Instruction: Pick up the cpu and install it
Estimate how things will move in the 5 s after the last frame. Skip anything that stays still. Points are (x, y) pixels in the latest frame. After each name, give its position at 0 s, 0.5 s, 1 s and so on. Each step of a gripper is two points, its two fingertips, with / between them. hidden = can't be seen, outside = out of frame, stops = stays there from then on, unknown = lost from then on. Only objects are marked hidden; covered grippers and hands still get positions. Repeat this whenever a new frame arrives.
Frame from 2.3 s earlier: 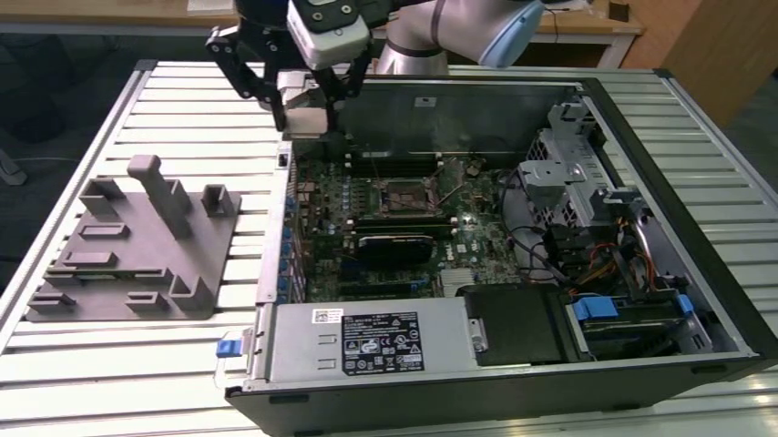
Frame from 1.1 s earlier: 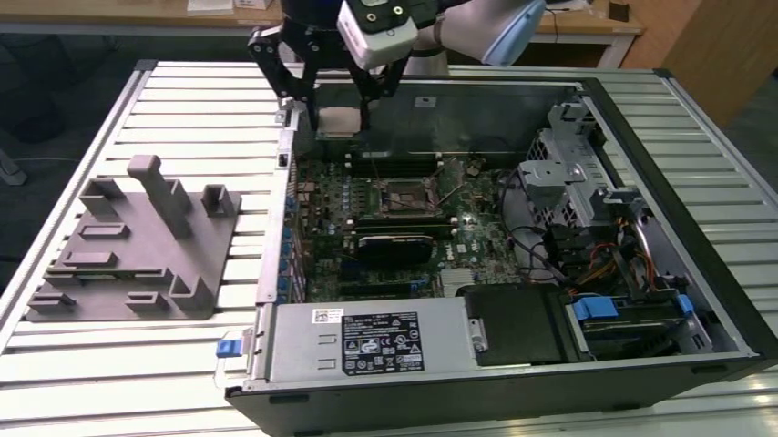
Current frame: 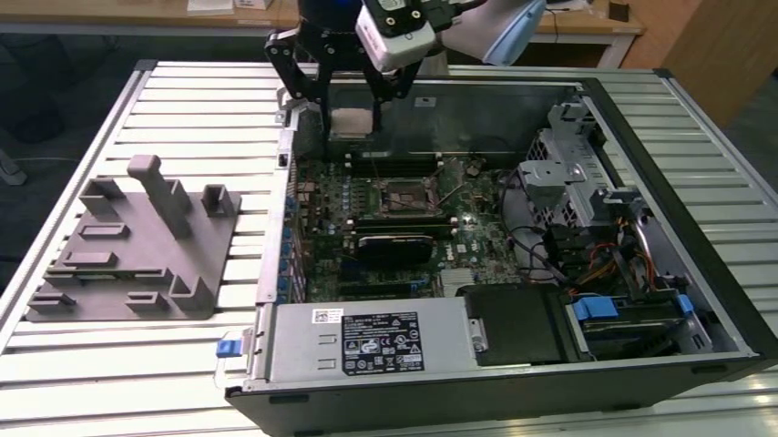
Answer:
silver square CPU: (351, 124) (357, 127) (362, 130) (368, 134) (373, 137) (377, 142) (378, 148) (380, 154) (383, 157) (386, 159) (389, 161)
gripper: (372, 126)/(330, 126) (374, 127)/(332, 127) (380, 130)/(339, 131) (388, 135)/(347, 136) (393, 141)/(353, 141) (397, 146)/(358, 146) (399, 152)/(360, 152) (399, 157)/(361, 157) (399, 161)/(361, 162) (401, 164)/(364, 164) (404, 165)/(368, 165)

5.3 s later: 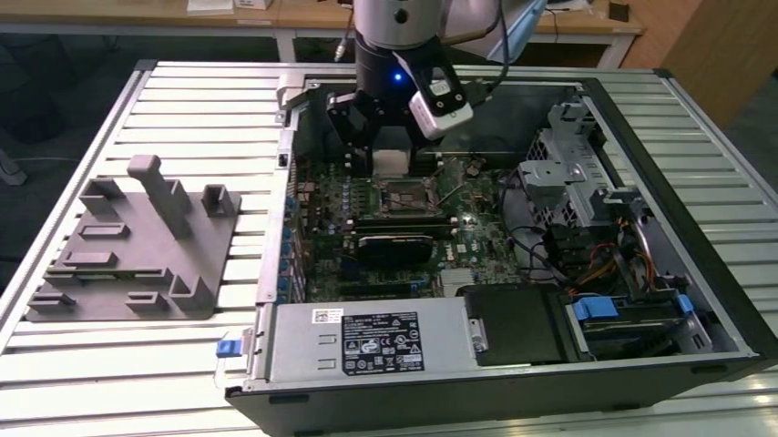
silver square CPU: (390, 163) (395, 165) (399, 167) (400, 168) (401, 170) (403, 171) (404, 171) stops
gripper: (407, 166)/(371, 166) (412, 168)/(377, 168) (415, 169)/(381, 170) (416, 170)/(382, 171) (416, 172)/(383, 172) (417, 173)/(385, 173) (419, 174)/(387, 174) (421, 174)/(389, 174) stops

